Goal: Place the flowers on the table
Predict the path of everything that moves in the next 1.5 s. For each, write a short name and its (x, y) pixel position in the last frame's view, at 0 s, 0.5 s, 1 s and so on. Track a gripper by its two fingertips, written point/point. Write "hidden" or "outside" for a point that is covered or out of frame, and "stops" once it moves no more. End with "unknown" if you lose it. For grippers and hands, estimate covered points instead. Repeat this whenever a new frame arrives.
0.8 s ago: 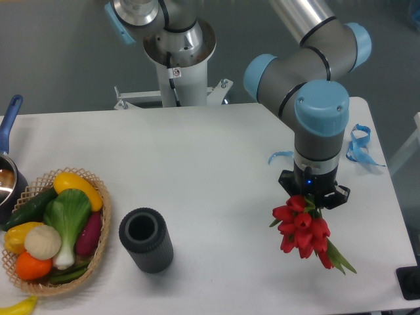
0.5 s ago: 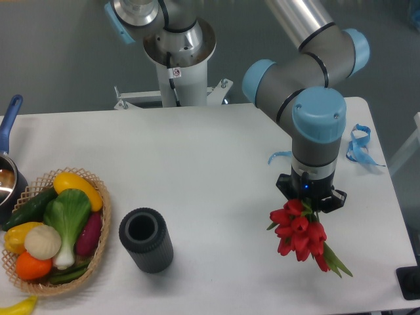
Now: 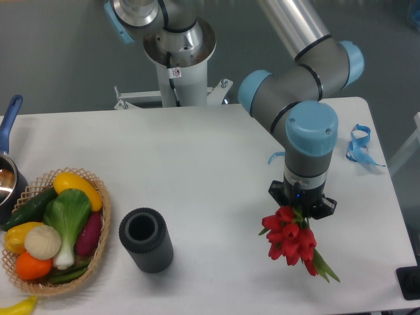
red tulip bouquet: (294, 241) (281, 250) (264, 253) (251, 255)
robot gripper: (293, 214)/(304, 218) (281, 225)/(293, 230) (271, 220)/(300, 231) (264, 216)/(305, 232)

